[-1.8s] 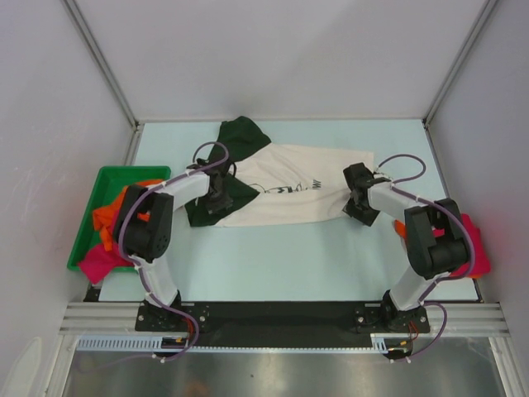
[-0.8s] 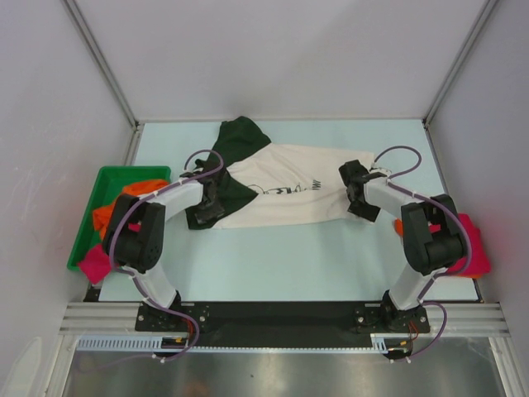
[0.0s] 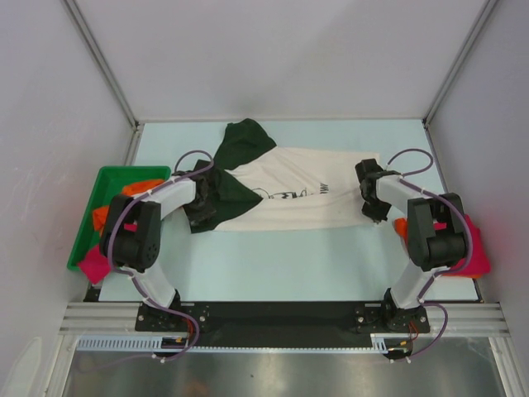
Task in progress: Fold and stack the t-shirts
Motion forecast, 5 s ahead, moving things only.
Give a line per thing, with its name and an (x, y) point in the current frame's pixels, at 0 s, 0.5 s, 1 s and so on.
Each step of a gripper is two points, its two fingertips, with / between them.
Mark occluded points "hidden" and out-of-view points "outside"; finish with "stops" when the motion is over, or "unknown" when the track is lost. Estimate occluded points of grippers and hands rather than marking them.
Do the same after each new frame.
robot's left gripper: (197, 225)/(205, 221) (198, 211)/(209, 206) (217, 191)/(223, 188) (214, 197)/(223, 194) (220, 195)/(220, 195) (238, 160)/(238, 160) (255, 161)/(255, 161) (248, 157)/(261, 154) (226, 208)/(234, 206) (223, 215)/(229, 214) (221, 222)/(226, 220)
robot's right gripper: (379, 221)/(379, 221) (354, 186)/(377, 195) (327, 187)/(342, 190) (325, 196)/(341, 197) (326, 197)/(341, 198) (326, 200)/(342, 201) (328, 204)/(343, 205) (329, 207)/(344, 208) (334, 207)/(348, 210) (346, 211)/(358, 214) (341, 221)/(353, 224)

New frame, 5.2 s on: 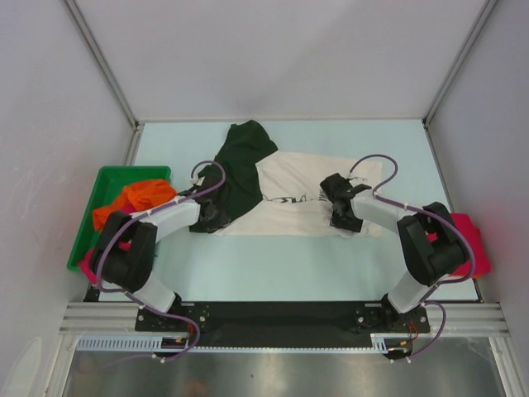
cream and dark green t-shirt: (282, 188) (278, 205) (276, 208) (276, 208) (276, 208) (278, 213) stops
robot's left gripper: (220, 228)/(225, 226) (212, 249)/(217, 247) (207, 254)/(214, 251) (217, 236)/(223, 234) (216, 243)/(221, 240) (215, 244)/(220, 242) (209, 248)/(218, 245) (229, 149)/(236, 146) (232, 140)/(241, 137) (223, 148)/(231, 144) (226, 145)/(235, 140)
robot's right gripper: (341, 227)/(353, 230) (353, 243)/(366, 246) (355, 237)/(369, 241) (348, 228)/(360, 232) (349, 234)/(360, 239) (349, 247)/(360, 253) (346, 239)/(364, 246) (345, 159)/(365, 165) (331, 169)/(349, 173) (325, 175)/(342, 178) (323, 178)/(339, 181)

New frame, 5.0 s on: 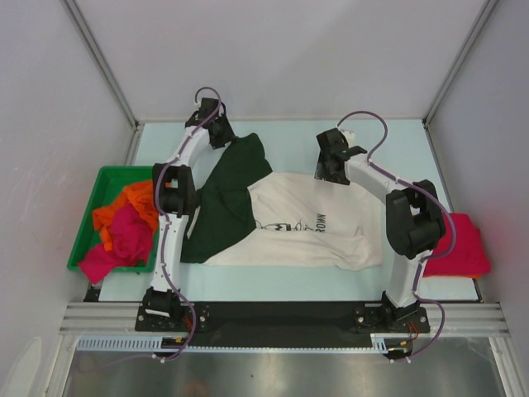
cream and dark green t-shirt: (278, 214) (278, 214) (278, 214) (277, 212) (277, 212) (278, 213) (278, 213) (278, 212) (281, 210) (287, 205) (287, 203)
robot's left gripper: (225, 146)/(235, 141) (232, 143)/(239, 139) (237, 148)/(237, 148) (235, 125)/(235, 125) (235, 128)/(235, 128) (233, 130)/(233, 130) (230, 133)/(230, 133) (230, 133)/(230, 133) (224, 132)/(224, 132) (222, 133)/(222, 133) (221, 127)/(221, 127)
robot's right gripper: (323, 178)/(339, 181) (323, 178)/(339, 182) (324, 178)/(339, 181) (320, 179)/(336, 182) (352, 173)/(366, 179) (365, 181)/(377, 187) (372, 183)/(378, 186) (375, 185)/(375, 185) (380, 169)/(380, 169) (383, 172)/(383, 172) (381, 163)/(381, 163)

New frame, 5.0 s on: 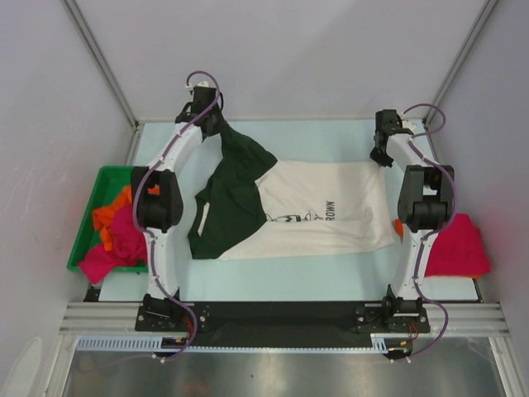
cream and dark green t-shirt: (287, 203) (286, 204) (287, 212) (286, 216) (286, 220) (287, 224) stops
robot's left gripper: (222, 128)/(222, 128) (212, 128)/(212, 128) (203, 152)/(203, 152) (194, 169)/(194, 169) (187, 198)/(187, 198) (190, 209)/(191, 208) (211, 219)/(222, 216) (217, 206)/(228, 203) (222, 210)/(224, 209) (218, 208)/(227, 205) (213, 217)/(225, 213)
robot's right gripper: (381, 164)/(381, 164) (386, 167)/(386, 167) (391, 187)/(391, 187) (397, 197)/(397, 197) (397, 214)/(397, 214) (396, 221)/(396, 221) (379, 198)/(385, 201) (377, 197)/(382, 199) stops

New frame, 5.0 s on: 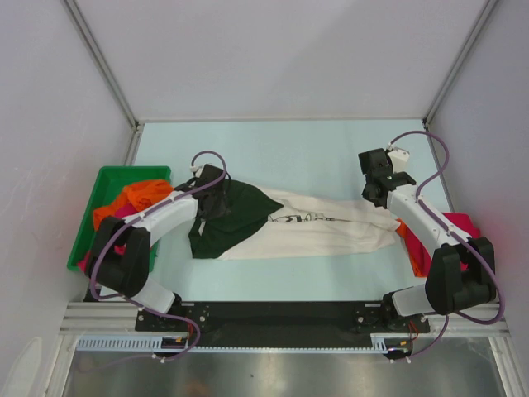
robot's left gripper: (213, 216)/(225, 213) (220, 221)/(220, 221) (219, 210)/(219, 210) (217, 206)/(217, 206) (217, 204)/(217, 204) (218, 203)/(218, 203) (218, 203)/(218, 203) (218, 203)/(218, 203) (207, 191)/(207, 191) (198, 206)/(198, 206) (193, 223)/(193, 223)
robot's right gripper: (375, 196)/(379, 198) (375, 195)/(379, 197) (374, 197)/(379, 198) (384, 218)/(388, 220) (381, 221)/(389, 225) (386, 230)/(391, 232) (383, 228)/(390, 231) (384, 226)/(384, 226) (392, 202)/(392, 202) (398, 212)/(398, 212) (398, 225)/(398, 225)

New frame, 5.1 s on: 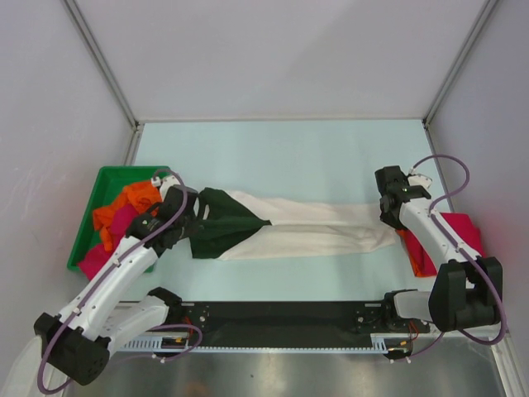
cream and dark green t-shirt: (288, 227) (289, 228) (290, 228) (290, 228) (290, 228) (290, 228) (289, 225) (287, 223) (285, 219) (279, 212) (277, 210)
robot's left gripper: (193, 225)/(193, 225) (201, 236)/(201, 236) (209, 241)/(209, 241) (209, 243)/(209, 243) (198, 209)/(219, 199) (219, 210)/(234, 204) (230, 219)/(243, 215) (225, 215)/(237, 210) (220, 202)/(231, 196) (216, 192)/(228, 187) (211, 186)/(225, 179)
robot's right gripper: (398, 225)/(398, 225) (397, 232)/(397, 232) (399, 237)/(399, 237) (396, 242)/(396, 242) (379, 207)/(401, 219) (367, 211)/(370, 212) (358, 220)/(359, 221) (357, 218)/(359, 218) (357, 205)/(358, 206) (354, 192)/(355, 192) (347, 174)/(356, 178)

